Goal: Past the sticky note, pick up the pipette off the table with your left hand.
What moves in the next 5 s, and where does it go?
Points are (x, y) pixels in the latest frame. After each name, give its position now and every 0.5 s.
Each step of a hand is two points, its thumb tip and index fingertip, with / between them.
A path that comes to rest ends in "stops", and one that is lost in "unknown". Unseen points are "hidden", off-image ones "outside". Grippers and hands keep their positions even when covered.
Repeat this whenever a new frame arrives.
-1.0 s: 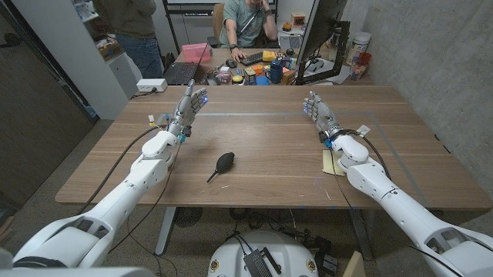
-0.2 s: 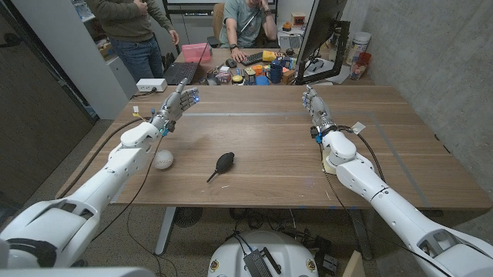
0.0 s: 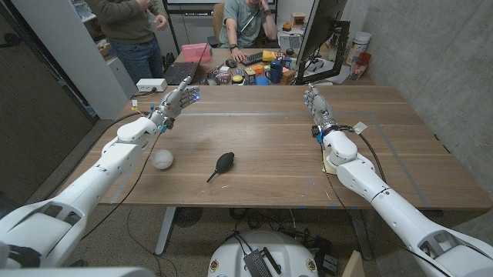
left robot hand: (189, 77)/(198, 88) (196, 90)/(196, 96) (198, 94)/(190, 98) (208, 103)/(195, 103) (224, 112)/(205, 108) (236, 121)/(218, 115) (235, 134)/(216, 127) (230, 148)/(210, 139) (233, 155)/(213, 142) (235, 157)/(218, 145) (233, 160)/(222, 148)
right robot hand: (310, 85)/(306, 92) (314, 77)/(310, 85) (313, 71)/(309, 78) (316, 66)/(311, 73) (319, 61)/(314, 68) (320, 56)/(316, 63) (321, 50)/(316, 58) (321, 45)/(317, 54) (328, 46)/(324, 54) stops

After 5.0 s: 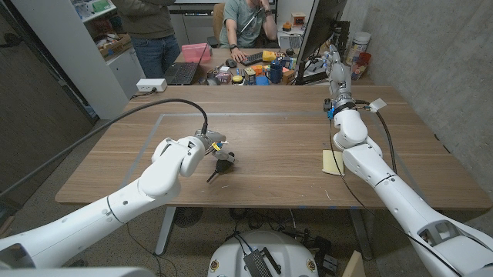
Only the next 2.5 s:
black rubber bulb pipette: (223, 164) (221, 164) (223, 161) (231, 153) (232, 132) (230, 109)
left robot hand: (233, 160)/(222, 148) (228, 162)/(224, 151) (227, 162)/(228, 151) (233, 156)/(234, 145) (235, 134)/(233, 123) (234, 111)/(229, 100)
right robot hand: (332, 45)/(326, 54) (341, 54)/(334, 61) (350, 60)/(342, 66) (359, 63)/(352, 69) (354, 50)/(347, 58) (348, 35)/(342, 43)

